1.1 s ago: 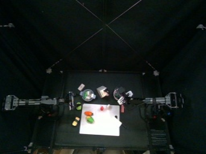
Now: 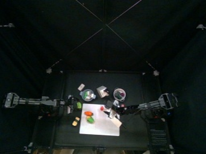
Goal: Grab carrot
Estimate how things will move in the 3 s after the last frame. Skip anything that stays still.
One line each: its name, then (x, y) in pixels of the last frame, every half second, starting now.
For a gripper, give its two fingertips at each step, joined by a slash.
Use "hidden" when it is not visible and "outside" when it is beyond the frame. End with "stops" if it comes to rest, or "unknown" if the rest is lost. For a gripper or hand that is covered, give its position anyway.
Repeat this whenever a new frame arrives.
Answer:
right gripper: (103, 111)/(108, 103) (96, 115)/(98, 107) (91, 117)/(93, 109) (89, 118)/(91, 110) (88, 117)/(90, 111) (88, 116)/(89, 111) (88, 114)/(89, 111)

